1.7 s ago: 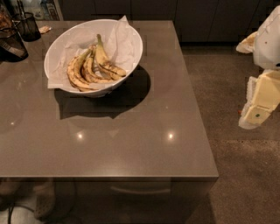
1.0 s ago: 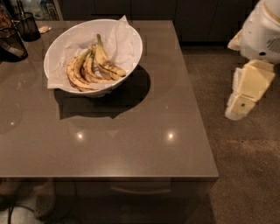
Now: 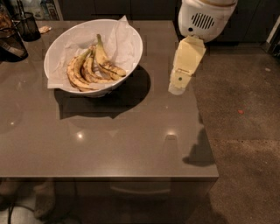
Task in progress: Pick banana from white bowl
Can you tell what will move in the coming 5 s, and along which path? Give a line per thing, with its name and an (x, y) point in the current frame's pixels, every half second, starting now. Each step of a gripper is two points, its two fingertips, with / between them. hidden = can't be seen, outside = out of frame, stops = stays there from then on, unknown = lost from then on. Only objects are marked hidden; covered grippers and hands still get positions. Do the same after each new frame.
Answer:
robot gripper with cream fingers: (175, 92)/(183, 32) (152, 83)/(164, 27) (137, 75)/(151, 24) (125, 67)/(142, 23) (114, 59)/(132, 21) (105, 53)/(125, 26) (102, 53)/(124, 29) (103, 54)/(124, 32) (101, 55)/(121, 35) (101, 57)/(119, 38) (103, 59)/(118, 42)

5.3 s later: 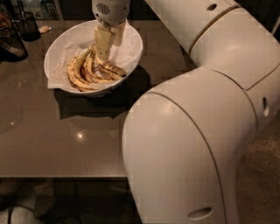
robot gripper with cream fingers: (103, 61)/(117, 45) (104, 63)/(117, 47) (104, 65)/(118, 49) (105, 67)/(118, 51) (107, 68)/(119, 54) (107, 70)/(117, 58) stops

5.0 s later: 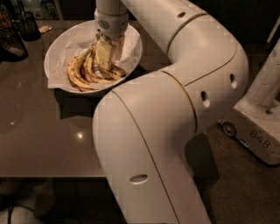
robot gripper with cream fingers: (107, 70)/(117, 59) (107, 70)/(117, 59) (107, 70)/(117, 59) (107, 70)/(117, 59) (107, 70)/(117, 59) (105, 71)/(118, 57) (98, 74)/(123, 49) (89, 68)/(123, 37) (84, 65)/(121, 30) (86, 64)/(120, 35) (90, 65)/(116, 44)

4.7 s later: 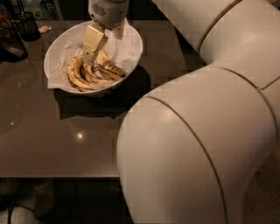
spotted yellow banana: (107, 62) (107, 62) (107, 62) (107, 62) (107, 62) (107, 62) (108, 62) (108, 62) (107, 60) (106, 56) (103, 51)
robot gripper with cream fingers: (88, 64)/(119, 39) (91, 66)/(115, 46) (91, 68)/(114, 51) (91, 72)/(114, 56) (91, 75)/(114, 61) (95, 76)/(113, 64) (98, 76)/(113, 65) (99, 75)/(112, 65) (99, 72)/(111, 62) (99, 67)/(109, 56) (96, 61)/(107, 50)

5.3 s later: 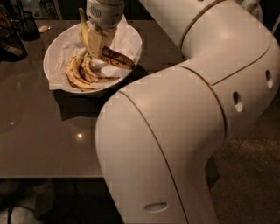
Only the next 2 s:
spotted yellow banana: (102, 48) (94, 51) (90, 50) (89, 53) (91, 60)
robot gripper with cream fingers: (95, 59)/(105, 47) (88, 62)/(98, 50) (84, 62)/(94, 49) (83, 66)/(94, 53) (84, 74)/(95, 60)

